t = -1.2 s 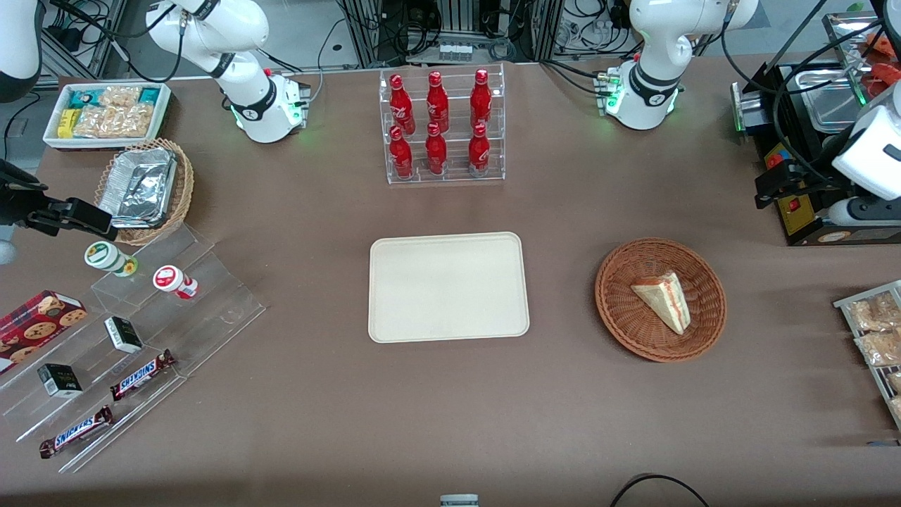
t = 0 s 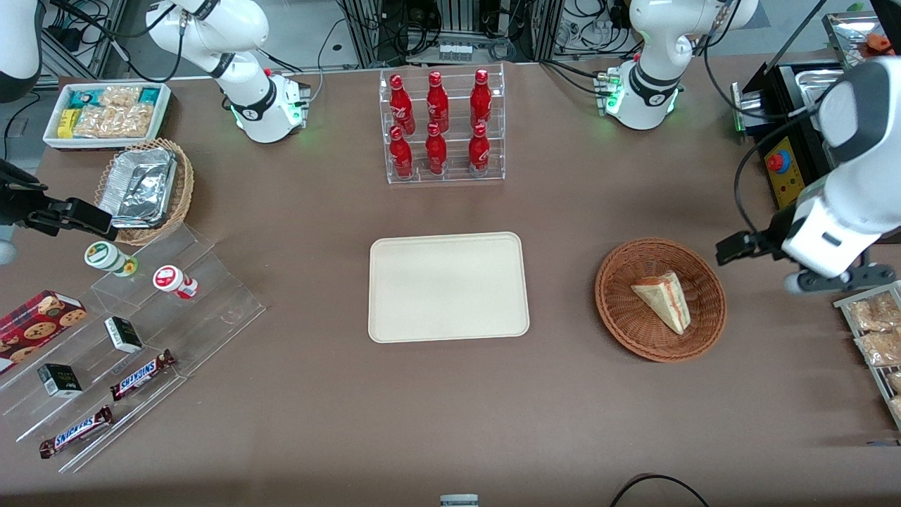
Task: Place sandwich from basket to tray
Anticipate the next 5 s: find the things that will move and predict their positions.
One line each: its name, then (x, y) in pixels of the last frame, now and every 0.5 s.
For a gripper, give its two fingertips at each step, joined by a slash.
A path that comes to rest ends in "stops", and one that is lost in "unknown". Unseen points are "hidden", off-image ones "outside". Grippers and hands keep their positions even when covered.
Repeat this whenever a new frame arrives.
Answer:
triangular sandwich: (664, 300) (664, 300) (664, 300) (664, 300) (664, 301) (660, 302) (640, 299) (589, 299) (498, 302) (457, 300) (447, 296)
gripper: (720, 261)/(770, 255) (673, 292)/(713, 279) (664, 292)/(699, 276) (658, 293)/(691, 277) (651, 300)/(682, 284) (657, 298)/(669, 292) (675, 286)/(682, 283) (584, 280)/(592, 279) (490, 284)/(498, 284) (448, 281)/(455, 281) (444, 280)/(451, 280)

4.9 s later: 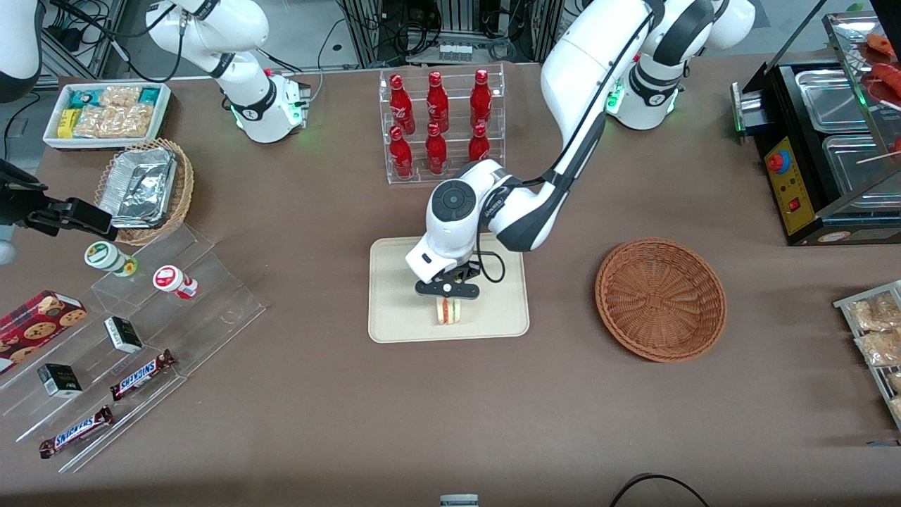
gripper: (445, 281)/(452, 281) (443, 276)/(449, 277) (429, 278)/(458, 280) (444, 280)/(488, 279) (524, 274)/(575, 268) (622, 264)/(677, 258) (696, 233)/(755, 229) (742, 216)/(802, 212) (764, 199)/(824, 197) (763, 189)/(824, 188) (764, 176)/(826, 175)

